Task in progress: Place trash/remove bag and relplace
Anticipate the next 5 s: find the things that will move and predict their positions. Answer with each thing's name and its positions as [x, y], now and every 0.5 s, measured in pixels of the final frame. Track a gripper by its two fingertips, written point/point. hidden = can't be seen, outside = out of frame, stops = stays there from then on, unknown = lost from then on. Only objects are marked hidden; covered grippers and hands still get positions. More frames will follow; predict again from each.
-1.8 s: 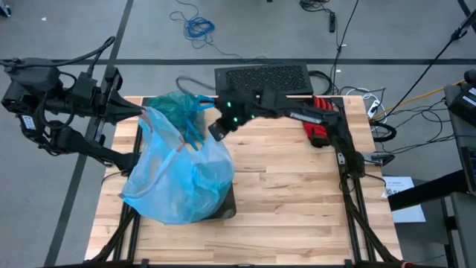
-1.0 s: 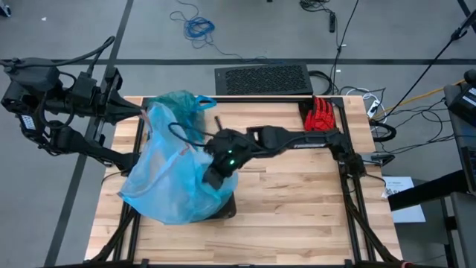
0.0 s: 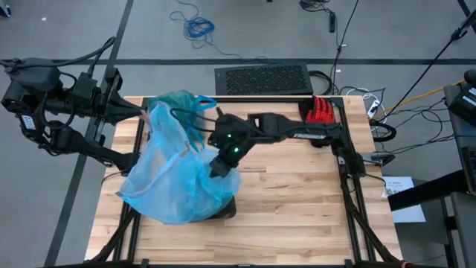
light blue plastic trash bag: [178, 173] [178, 173] [178, 175] [178, 176] [179, 176] [180, 176] [180, 178] [181, 176] [183, 174] [184, 172] [196, 158]
small dark trash bin: [207, 191] [207, 191] [207, 191] [207, 191] [207, 191] [207, 191] [207, 191] [210, 190] [213, 189] [216, 188] [230, 178]
robot's right gripper: [210, 176]/[210, 176] [202, 183]/[202, 183] [249, 147]/[249, 147] [210, 170]/[210, 170] [210, 191]/[210, 191] [224, 158]/[224, 158] [216, 155]/[216, 155] [205, 187]/[205, 187] [188, 197]/[188, 197] [203, 192]/[203, 192] [224, 169]/[224, 169]

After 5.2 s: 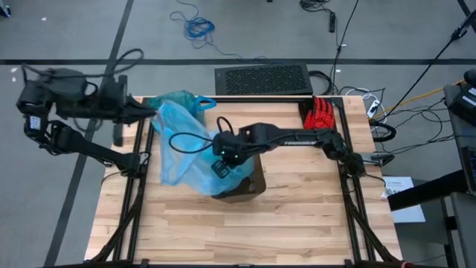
light blue plastic trash bag: [200, 152] [209, 155] [213, 154] [213, 150] [212, 150] [213, 150] [214, 150] [214, 150] [218, 148] [224, 150] [230, 155]
robot's left gripper: [162, 113]/[162, 113] [165, 106]/[165, 106] [181, 102]/[181, 102] [178, 100]/[178, 100] [175, 102]/[175, 102] [183, 103]/[183, 103] [196, 119]/[196, 119] [196, 119]/[196, 119] [194, 116]/[194, 116] [197, 117]/[197, 117] [203, 129]/[203, 129]
robot's right gripper: [227, 162]/[227, 162] [231, 154]/[231, 154] [224, 166]/[224, 166] [233, 175]/[233, 175] [233, 174]/[233, 174] [215, 171]/[215, 171] [225, 168]/[225, 166] [224, 162]/[226, 148] [230, 156]/[230, 155] [255, 153]/[255, 153] [260, 167]/[260, 167]

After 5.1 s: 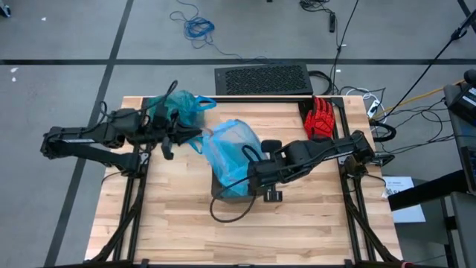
light blue plastic trash bag: [231, 156] [234, 155] [233, 158] [233, 161] [233, 161] [234, 160] [234, 159] [244, 166] [243, 167] [248, 173] [245, 173]
robot's left gripper: [202, 131]/[202, 131] [199, 132]/[199, 132] [197, 126]/[197, 126] [187, 120]/[187, 120] [191, 138]/[190, 140] [190, 125]/[188, 133] [199, 135]/[199, 135] [217, 151]/[217, 151] [224, 157]/[224, 157] [222, 153]/[222, 156] [211, 138]/[211, 141]
robot's right gripper: [262, 173]/[262, 173] [268, 172]/[270, 165] [224, 152]/[225, 152] [248, 175]/[248, 175] [244, 170]/[245, 169] [243, 168]/[246, 160] [242, 166]/[245, 161] [242, 163]/[242, 163] [240, 163]/[240, 163] [236, 162]/[236, 162] [226, 164]/[226, 164]

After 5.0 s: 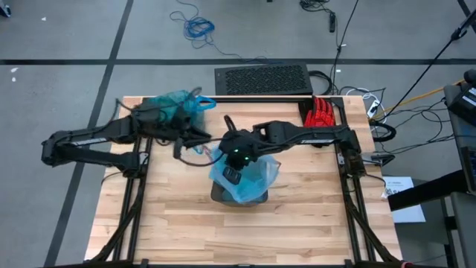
robot's left gripper: [211, 138]/[211, 141] [192, 128]/[192, 130] [179, 117]/[177, 120] [170, 117]/[163, 125] [201, 143]/[201, 143] [199, 136]/[199, 136] [217, 148]/[217, 148] [212, 148]/[212, 148] [215, 147]/[215, 147] [214, 150]/[214, 150] [211, 157]/[211, 157]
robot's right gripper: [226, 164]/[226, 164] [238, 168]/[238, 168] [238, 166]/[239, 164] [251, 155]/[256, 149] [261, 142]/[261, 142] [255, 142]/[255, 142] [253, 142]/[253, 142] [263, 141]/[263, 141] [267, 147]/[267, 147] [265, 152]/[265, 152] [268, 152]/[268, 152]

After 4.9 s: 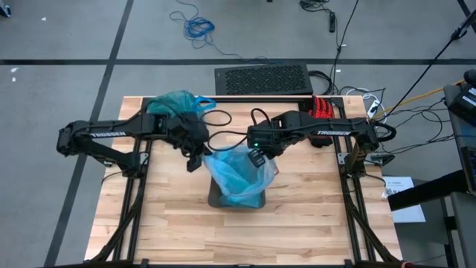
light blue plastic trash bag: [239, 173] [239, 173] [240, 173] [238, 173] [237, 172] [235, 173] [234, 175] [232, 177] [230, 177] [231, 178] [234, 181]
robot's left gripper: [212, 155]/[212, 155] [208, 163]/[208, 164] [209, 157]/[208, 165] [198, 143]/[198, 152] [190, 145]/[185, 155] [203, 163]/[197, 174] [205, 176]/[201, 183] [190, 200]/[190, 200] [190, 204]/[190, 204] [190, 203]/[190, 203] [196, 201]/[196, 201]
robot's right gripper: [268, 152]/[268, 152] [268, 150]/[268, 150] [265, 151]/[271, 147] [266, 149]/[275, 143] [258, 159]/[261, 149] [262, 198]/[262, 185] [256, 192]/[256, 188] [255, 203]/[255, 202] [252, 194]/[253, 184] [255, 197]/[256, 196] [264, 215]/[264, 215]

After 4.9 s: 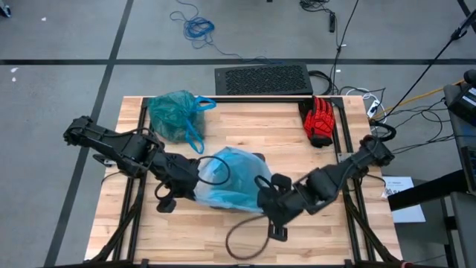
light blue plastic trash bag: [234, 180] [234, 183] [233, 185] [232, 188] [231, 190] [231, 191] [232, 191] [233, 190] [233, 187] [233, 184] [235, 182]
robot's left gripper: [194, 200]/[194, 200] [196, 204]/[196, 204] [193, 209]/[193, 209] [195, 207]/[195, 207] [193, 208]/[193, 212] [194, 204]/[192, 214] [193, 207]/[191, 216] [206, 188]/[206, 198] [222, 169]/[222, 169] [222, 159]/[222, 159] [218, 159]/[218, 159]
robot's right gripper: [263, 212]/[263, 212] [265, 214]/[265, 214] [263, 214]/[263, 214] [262, 219]/[262, 219] [265, 226]/[267, 221] [260, 232]/[266, 219] [255, 211]/[260, 202] [252, 182]/[252, 182] [258, 169]/[258, 169] [256, 153]/[256, 153] [260, 150]/[260, 150]

